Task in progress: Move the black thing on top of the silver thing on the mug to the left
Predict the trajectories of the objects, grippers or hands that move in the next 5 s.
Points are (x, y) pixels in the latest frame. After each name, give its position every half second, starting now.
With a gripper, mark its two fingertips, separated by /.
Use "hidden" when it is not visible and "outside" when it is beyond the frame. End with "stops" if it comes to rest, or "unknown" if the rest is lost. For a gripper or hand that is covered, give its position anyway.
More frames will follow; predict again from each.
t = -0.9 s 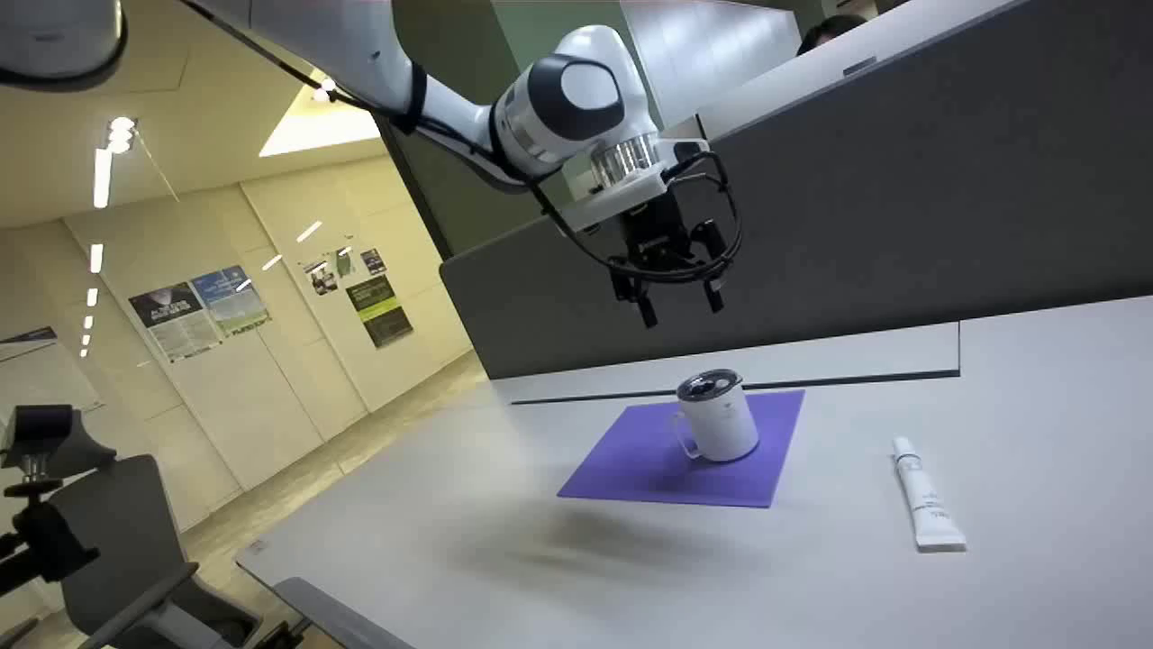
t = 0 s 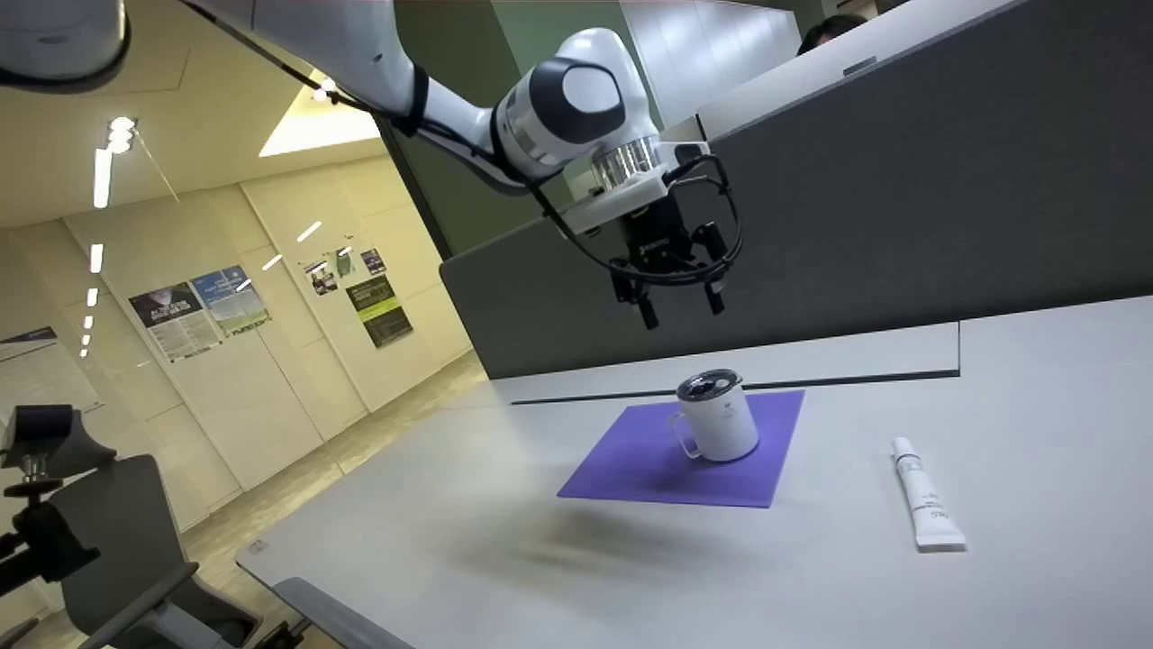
robot gripper: (654, 328)/(719, 312) (672, 341)/(718, 330) (690, 354)/(716, 348) (706, 367)/(715, 365) (704, 379)/(713, 378) (703, 385)/(710, 383) (696, 389)/(705, 387) (696, 369)/(708, 366) (684, 324)/(716, 318) (670, 317)/(723, 309) (661, 312)/(728, 303)

